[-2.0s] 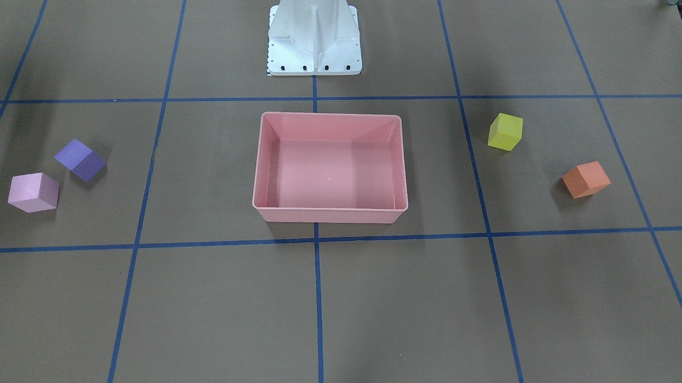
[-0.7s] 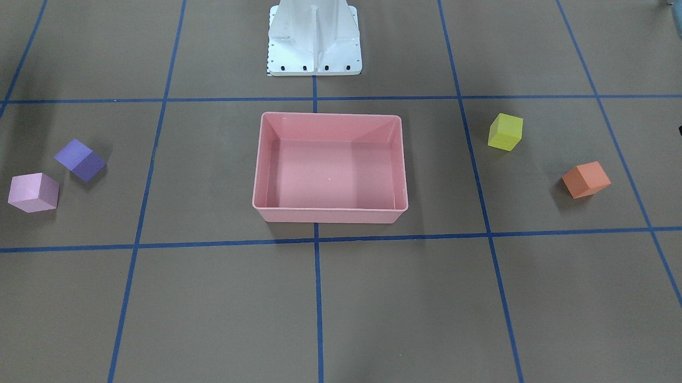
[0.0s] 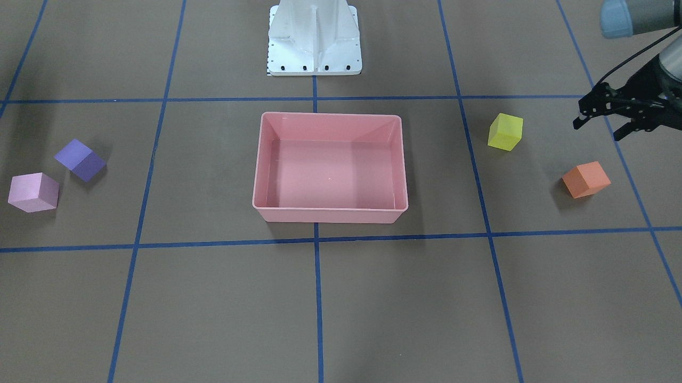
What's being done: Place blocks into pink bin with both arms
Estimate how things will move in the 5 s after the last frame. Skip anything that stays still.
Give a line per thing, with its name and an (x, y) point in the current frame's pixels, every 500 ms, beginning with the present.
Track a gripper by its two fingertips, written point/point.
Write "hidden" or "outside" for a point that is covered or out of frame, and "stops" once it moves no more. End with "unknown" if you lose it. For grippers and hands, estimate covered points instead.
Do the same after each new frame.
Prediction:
yellow block: (505, 132) (505, 132) (505, 132) (505, 132) (505, 131) (506, 118) (489, 109) (459, 110) (418, 114) (363, 121) (334, 129)
robot's left gripper: (612, 138)/(574, 127) (560, 139)/(525, 130) (539, 137)/(505, 128) (530, 135)/(497, 126) (525, 137)/(492, 128) (514, 121)/(495, 115) (511, 109)/(490, 104) (478, 107)/(454, 104) (421, 114)/(396, 114) (365, 116)/(339, 117) (345, 120)/(321, 122)
robot's right gripper: outside outside outside outside outside outside (1, 151)/outside (70, 149)/(28, 171) (89, 149)/(52, 174) (91, 153)/(55, 177) (94, 149)/(60, 172)

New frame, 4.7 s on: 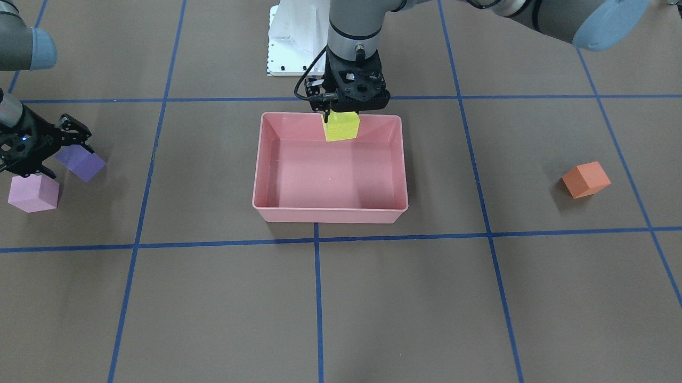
yellow block: (341, 123) (329, 133) (317, 142) (308, 148) (305, 145) stops
purple block: (80, 160) (80, 160) (81, 160) (81, 160) (81, 160) (135, 153) (213, 144) (259, 142) (299, 141) (339, 140) (347, 142)
robot's left gripper: (354, 118)/(329, 120) (340, 121)/(316, 123) (334, 122)/(310, 124) (336, 121)/(295, 122) (358, 112)/(313, 110) (469, 122)/(421, 116) (576, 145)/(527, 140) (629, 166)/(584, 166) (635, 184)/(597, 188) (636, 183)/(599, 187) (628, 180)/(592, 185)
robot's right gripper: (91, 152)/(56, 175) (95, 147)/(62, 170) (94, 145)/(61, 167) (92, 151)/(69, 165) (90, 148)/(67, 164) (125, 142)/(101, 155) (224, 135)/(198, 144) (296, 118)/(269, 126) (338, 117)/(313, 124) (357, 126)/(330, 131) (367, 117)/(327, 125)

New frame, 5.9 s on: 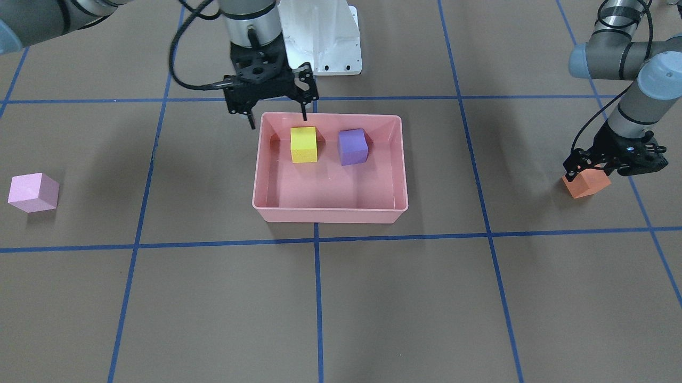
orange block: (586, 180) (585, 180) (582, 180) (562, 169) (543, 158) (525, 151) (514, 150) (512, 149) (508, 148) (502, 148) (464, 138)
robot's left gripper: (604, 174)/(569, 179) (600, 176)/(568, 180) (596, 178)/(574, 181) (592, 163)/(568, 168) (564, 148)/(539, 156) (534, 144)/(509, 152) (526, 142)/(501, 151) (525, 141)/(500, 149) (520, 141)/(495, 149) (520, 142)/(495, 150) (514, 139)/(489, 147)
robot's right gripper: (305, 119)/(258, 127) (171, 159)/(117, 171) (41, 171)/outside outside (11, 200)/outside (53, 192)/(11, 202) (52, 187)/(11, 198) (47, 184)/(5, 195) (44, 183)/(2, 193) (61, 181)/(20, 191) (57, 185)/(30, 192)

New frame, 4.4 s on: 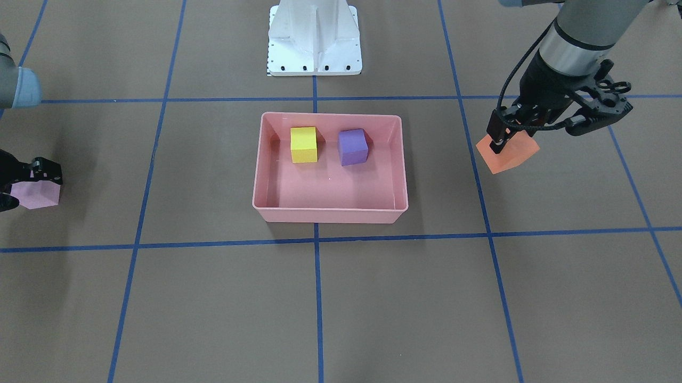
orange block: (507, 149) (469, 140) (431, 130) (375, 155) (328, 178) (325, 177) stops
light pink block: (35, 189) (34, 187) (32, 184) (68, 169) (116, 154) (181, 147) (246, 139) (284, 153) (292, 169) stops
robot's left gripper: (520, 142)/(495, 150) (516, 140)/(491, 148) (449, 125)/(425, 133) (378, 135)/(353, 143) (371, 139)/(331, 149) (416, 135)/(371, 141) (503, 137)/(455, 141) (527, 139)/(478, 144) (562, 138)/(512, 143) outside/(626, 140) outside/(673, 128)
robot's right gripper: (60, 181)/(19, 192) (58, 185)/(30, 192) (49, 178)/(21, 187) (67, 168)/(38, 177) (136, 143)/(107, 152) (223, 127)/(195, 134) (280, 128)/(253, 132) (302, 131)/(267, 135) (300, 132)/(257, 137) (203, 143)/(156, 146) (21, 146)/outside

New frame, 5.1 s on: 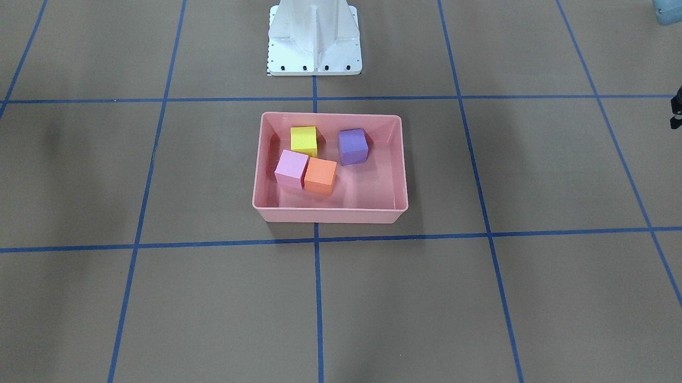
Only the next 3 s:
robot's left gripper: outside/(674, 126) outside/(679, 122) outside outside outside stops

